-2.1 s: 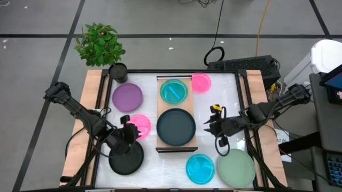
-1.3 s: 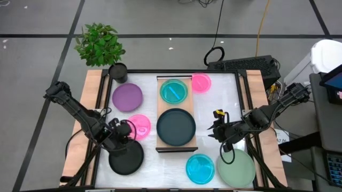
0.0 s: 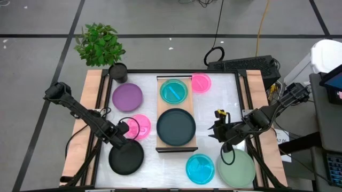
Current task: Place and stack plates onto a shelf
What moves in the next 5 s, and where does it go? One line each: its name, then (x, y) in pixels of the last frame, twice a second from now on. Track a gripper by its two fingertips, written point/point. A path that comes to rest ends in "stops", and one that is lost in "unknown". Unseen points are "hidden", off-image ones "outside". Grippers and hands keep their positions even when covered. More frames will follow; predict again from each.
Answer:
black plate: (126, 157) (126, 156) (126, 155) (128, 155) (132, 159) (134, 162) (141, 158) (155, 143) (169, 128) (174, 122) (175, 122)
robot's left gripper: (121, 139)/(122, 141) (118, 138)/(121, 141) (119, 138)/(122, 142) (119, 140)/(121, 142) (122, 144)/(122, 145) (127, 147)/(127, 148) (136, 138)/(136, 138) (147, 111)/(147, 111) (161, 106)/(161, 106) (163, 108)/(163, 109) (163, 109)/(164, 109)

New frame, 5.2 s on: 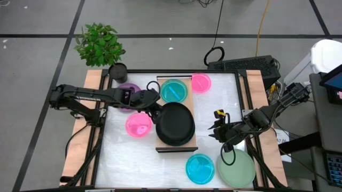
robot's left gripper: (163, 108)/(164, 109) (166, 106)/(167, 109) (160, 119)/(161, 123) (152, 126)/(153, 129) (155, 126)/(156, 129) (154, 128)/(154, 131) stops
robot's right gripper: (209, 135)/(207, 130) (209, 135)/(207, 130) (208, 135)/(207, 130) (206, 136)/(205, 131) (205, 140)/(203, 135) (209, 152)/(207, 146) (212, 175)/(210, 170) (214, 184)/(211, 181) (212, 180)/(210, 178) stops

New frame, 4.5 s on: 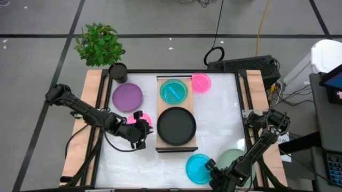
translucent blue plate: (200, 169) (200, 167) (200, 166) (201, 167) (208, 158) (212, 147) (212, 131) (206, 114) (194, 100) (184, 93) (177, 93)
robot's right gripper: (212, 180)/(210, 177) (211, 178)/(211, 178) (210, 177)/(210, 177) (211, 178)/(211, 178) (215, 173)/(215, 173) (220, 160)/(220, 160) (217, 145)/(217, 145) (212, 126)/(212, 126) (198, 112)/(198, 112) (191, 105)/(191, 105) (186, 105)/(186, 105)

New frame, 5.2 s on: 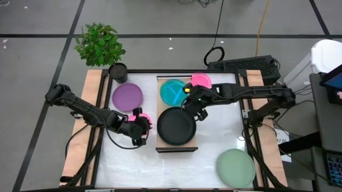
robot's left gripper: (151, 124)/(152, 128) (151, 124)/(152, 128) (151, 124)/(152, 128) (151, 124)/(152, 128) (151, 124)/(152, 128) (151, 125)/(152, 128) (150, 129)/(150, 132) (139, 137)/(140, 140) (137, 139)/(137, 142) (136, 128)/(136, 131) (129, 114)/(129, 116)
robot's right gripper: (183, 104)/(183, 104) (182, 102)/(182, 102) (181, 101)/(181, 101) (181, 100)/(181, 100) (182, 100)/(181, 99) (183, 100)/(181, 97) (195, 109)/(195, 105) (203, 126)/(203, 122) (206, 135)/(205, 131) (207, 138)/(207, 135) (208, 138)/(207, 135)

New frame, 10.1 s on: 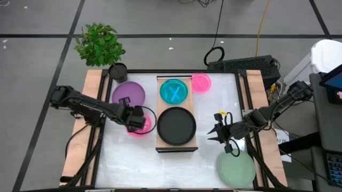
purple plate: (129, 97) (125, 93) (134, 98) (150, 107) (167, 115) (177, 121) (178, 123) (176, 122) (177, 123) stops
robot's left gripper: (132, 112)/(133, 112) (129, 111)/(129, 111) (132, 116)/(132, 116) (139, 124)/(139, 124) (153, 129)/(153, 129) (164, 135)/(163, 136) (163, 136)/(162, 136) (162, 133)/(161, 134) (163, 137)/(162, 137) (164, 136)/(163, 137) (165, 134)/(161, 140)

